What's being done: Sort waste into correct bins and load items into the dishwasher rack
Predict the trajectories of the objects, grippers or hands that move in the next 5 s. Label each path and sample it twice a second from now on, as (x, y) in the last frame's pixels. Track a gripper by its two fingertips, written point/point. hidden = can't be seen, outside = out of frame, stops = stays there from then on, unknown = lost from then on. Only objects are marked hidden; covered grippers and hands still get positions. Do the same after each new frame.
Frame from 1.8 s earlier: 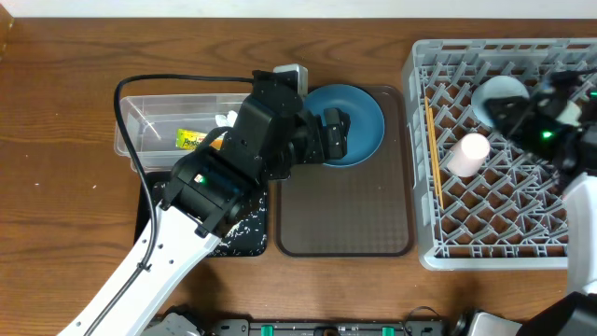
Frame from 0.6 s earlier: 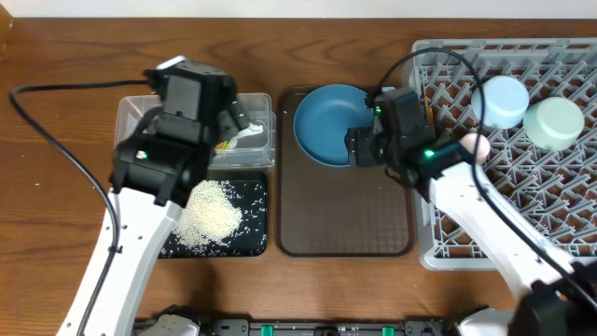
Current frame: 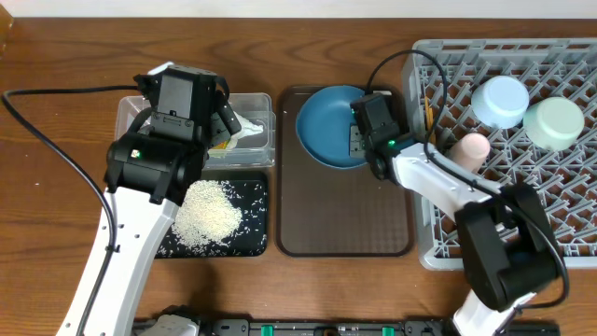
dark blue plate: (339, 127) (344, 130) (349, 131) (354, 133) (357, 134) (357, 134) (367, 144) (367, 135) (416, 132) (443, 152) (470, 172)
right gripper: (358, 144)/(392, 136) (359, 143)/(392, 136) (349, 151)/(380, 140) (338, 159)/(368, 144) (330, 166)/(359, 147) (333, 166)/(356, 151) (335, 165)/(346, 159) (335, 159)/(343, 155) (395, 153)/(402, 148) (434, 155)/(439, 150) (472, 156)/(476, 153)

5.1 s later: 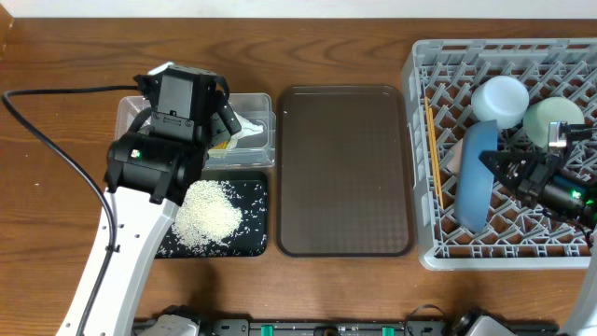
dark blue plate: (476, 175) (483, 177) (480, 177) (475, 174) (479, 174) (490, 178) (502, 184) (512, 192) (513, 211) (508, 209) (508, 209)
right gripper: (479, 156)/(483, 153) (489, 159)/(493, 155) (484, 163)/(488, 158) (482, 165)/(486, 159) (485, 166)/(489, 161) (505, 170)/(509, 164) (528, 174)/(533, 168) (553, 171)/(558, 165) (576, 148)/(587, 143) (542, 140)/(575, 134) (461, 132)/(514, 114)

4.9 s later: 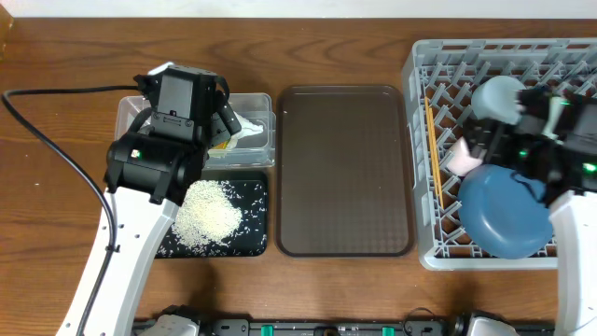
right gripper: (466, 131)/(518, 112) (439, 137)/(497, 121) (418, 142)/(480, 129) (422, 150)/(486, 135) (444, 190)/(516, 166) (466, 230)/(545, 197) (468, 256)/(549, 221) (427, 250)/(492, 229) (411, 252)/(467, 235) (418, 234)/(477, 217) (427, 210)/(491, 194)

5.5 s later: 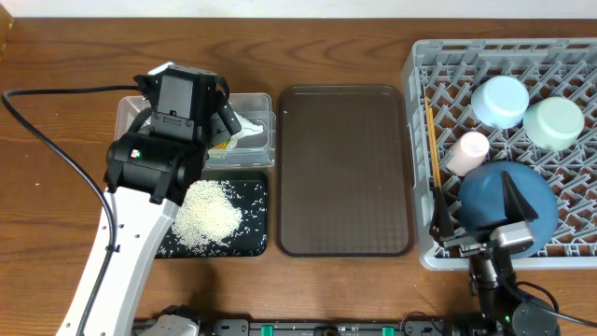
left gripper: (170, 152)/(227, 129) (170, 152)/(227, 129) (170, 152)/(227, 129) (170, 152)/(227, 129) (170, 152)/(227, 129) (170, 152)/(227, 129) (165, 158)/(221, 136) (157, 191)/(210, 169) (157, 225)/(208, 204) (159, 224)/(211, 204) (161, 219)/(214, 200)
right gripper: (436, 186)/(505, 171) (430, 183)/(492, 174) (431, 188)/(490, 179) stops

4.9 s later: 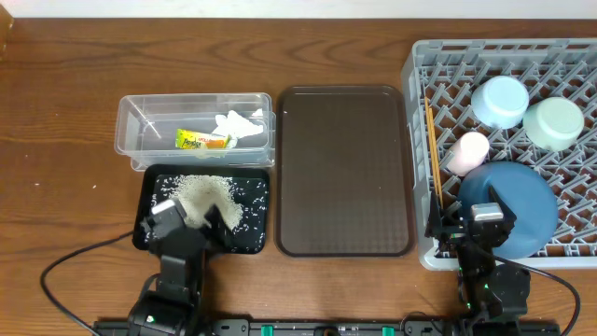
left gripper: (160, 223)/(214, 203) (161, 204)/(214, 185) (164, 202)/(217, 185) (154, 193)/(207, 184) (159, 192)/(212, 186) (165, 190)/(218, 187) stops

